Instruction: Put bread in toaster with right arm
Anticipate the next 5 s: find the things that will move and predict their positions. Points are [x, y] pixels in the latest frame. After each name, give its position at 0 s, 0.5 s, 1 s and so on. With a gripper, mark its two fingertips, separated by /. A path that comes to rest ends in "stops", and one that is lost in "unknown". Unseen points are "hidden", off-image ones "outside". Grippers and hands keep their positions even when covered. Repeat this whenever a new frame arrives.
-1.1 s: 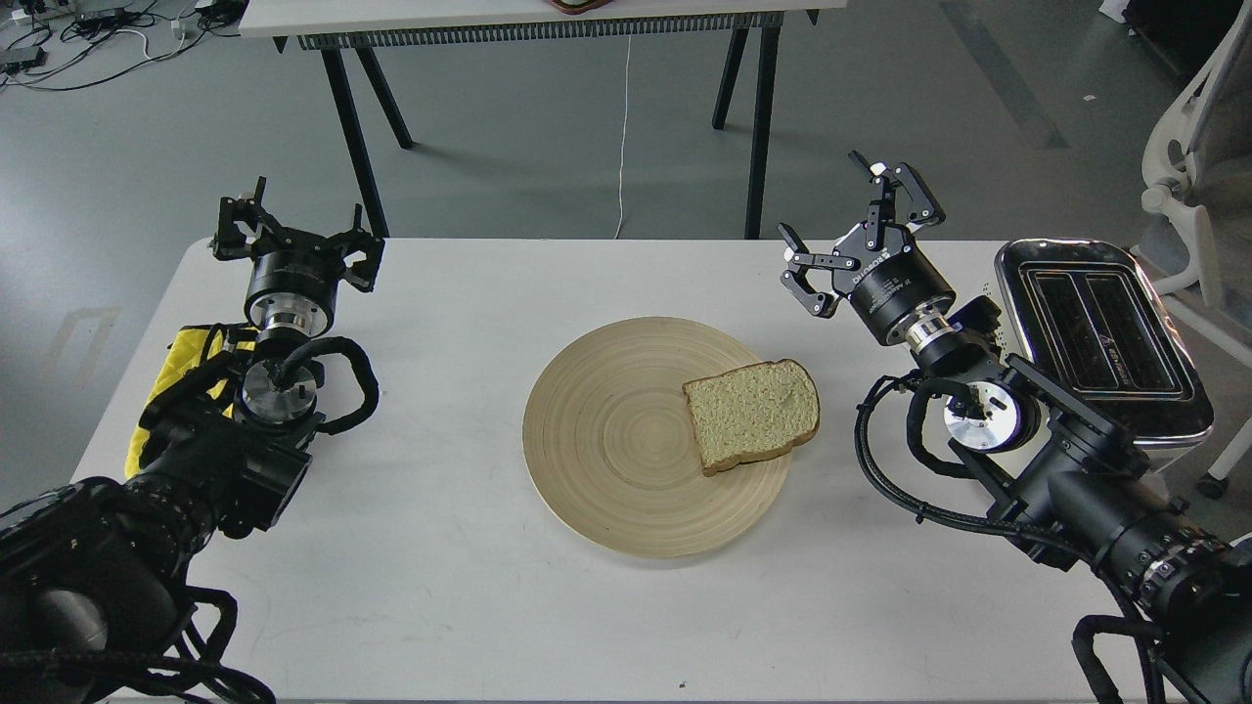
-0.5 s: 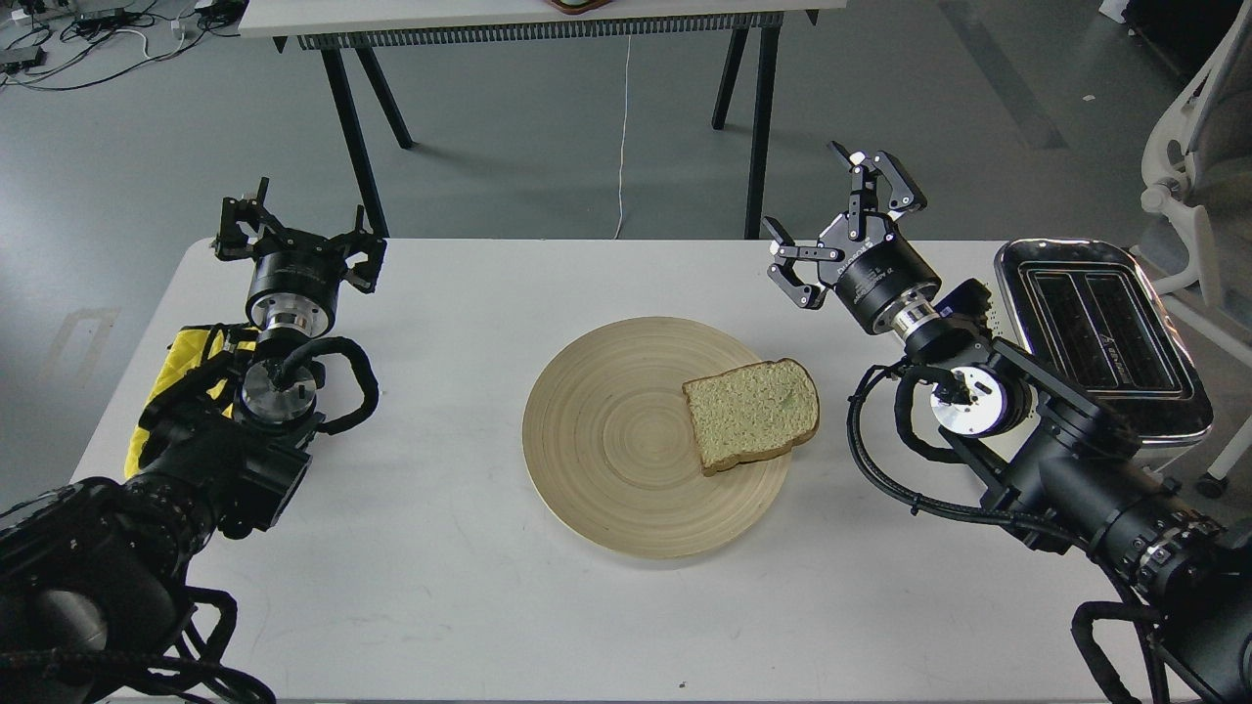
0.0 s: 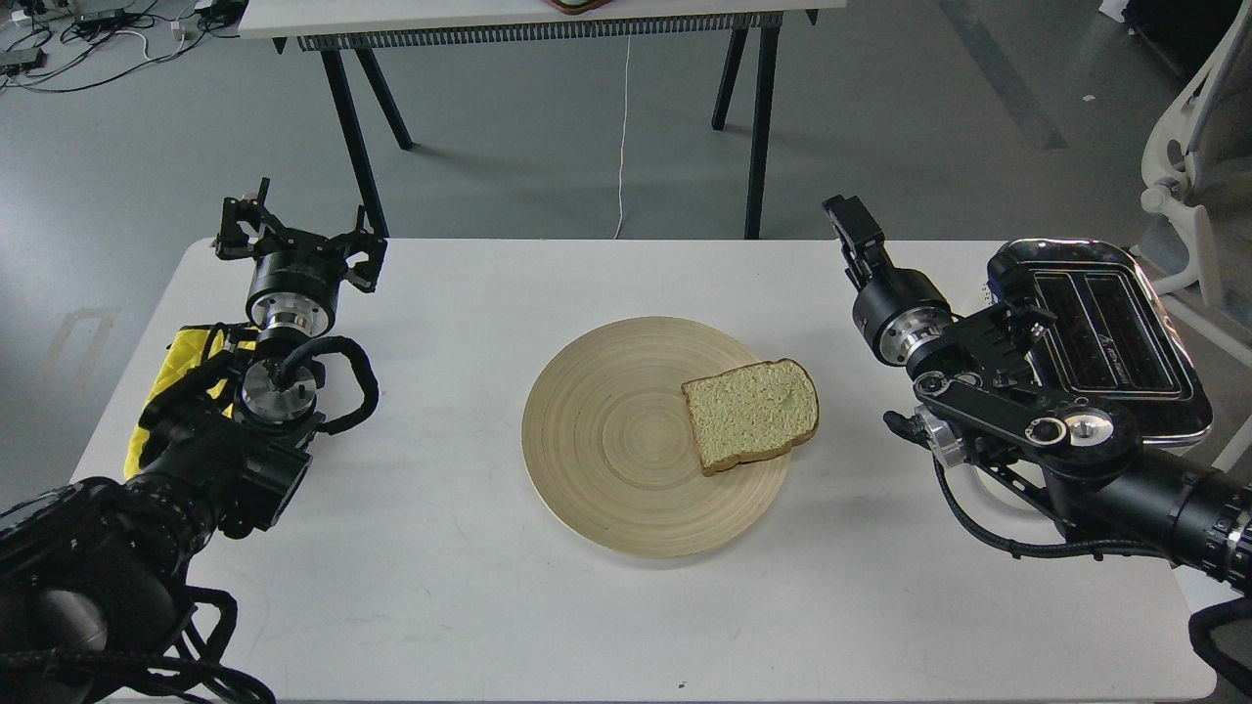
slice of bread: [749, 415] [749, 415] [749, 415] [749, 412] [743, 395] [1029, 160] [1197, 235] [1137, 301] [1103, 321] hidden [1074, 329]
robot's right gripper: [828, 200]/[847, 261] [851, 333]/[889, 382] [803, 365]/[838, 410] [796, 373]/[807, 387] [800, 369]/[800, 369] [1072, 137]/[1072, 137] outside [1231, 237]/[1231, 237] [1132, 250]/[1188, 287] [1045, 91]/[1060, 157] [813, 151]/[777, 225]

